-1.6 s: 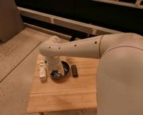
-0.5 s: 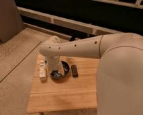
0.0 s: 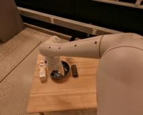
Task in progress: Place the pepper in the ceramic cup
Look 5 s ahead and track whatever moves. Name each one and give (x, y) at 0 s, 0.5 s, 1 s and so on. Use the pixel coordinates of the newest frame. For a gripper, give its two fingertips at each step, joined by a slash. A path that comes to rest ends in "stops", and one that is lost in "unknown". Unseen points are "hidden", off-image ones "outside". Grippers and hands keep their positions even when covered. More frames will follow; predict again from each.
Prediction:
robot's right gripper: (50, 76)/(64, 74) (50, 76)/(64, 74) (50, 60)/(63, 57) (49, 56)/(62, 52) (50, 58)/(62, 53) (50, 52)/(61, 50) (52, 54)/(62, 52) (52, 57)/(62, 54) (53, 59)/(62, 57) (53, 61)/(63, 59) (57, 61)/(61, 60)

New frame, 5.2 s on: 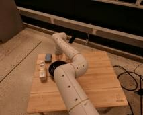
red chili pepper: (59, 57) (58, 55) (62, 45) (64, 38) (65, 40) (66, 43) (68, 45) (70, 47) (68, 48) (65, 50) (66, 51)
robot's right gripper: (58, 61)/(60, 60) (58, 55)/(59, 55) (59, 44)/(60, 43) (67, 40)/(68, 39) (67, 45)/(68, 45) (67, 46)/(68, 46) (68, 46)/(68, 46) (72, 50)/(73, 50) (68, 51)/(69, 51) (66, 54)/(66, 54) (67, 53)/(67, 53)

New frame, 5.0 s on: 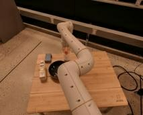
red chili pepper: (66, 51) (63, 49) (64, 48) (65, 46) (63, 45) (63, 45) (63, 45) (63, 45) (62, 47) (61, 49) (56, 51)
robot's right gripper: (67, 53)/(67, 53) (64, 52)/(65, 52) (65, 49)/(66, 49) (65, 49)/(66, 49) (64, 47)/(65, 47) (64, 47)/(65, 47) (64, 47)/(65, 47) (64, 47)/(65, 47) (63, 50)/(64, 50) (62, 50)/(62, 50) (55, 53)/(56, 53)

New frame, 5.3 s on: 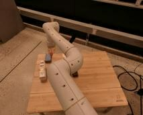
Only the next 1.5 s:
red chili pepper: (51, 53) (51, 49) (57, 51) (68, 59)
robot's right gripper: (52, 54)/(52, 54) (52, 51)/(53, 51) (60, 53)/(61, 53) (68, 59)/(69, 59)

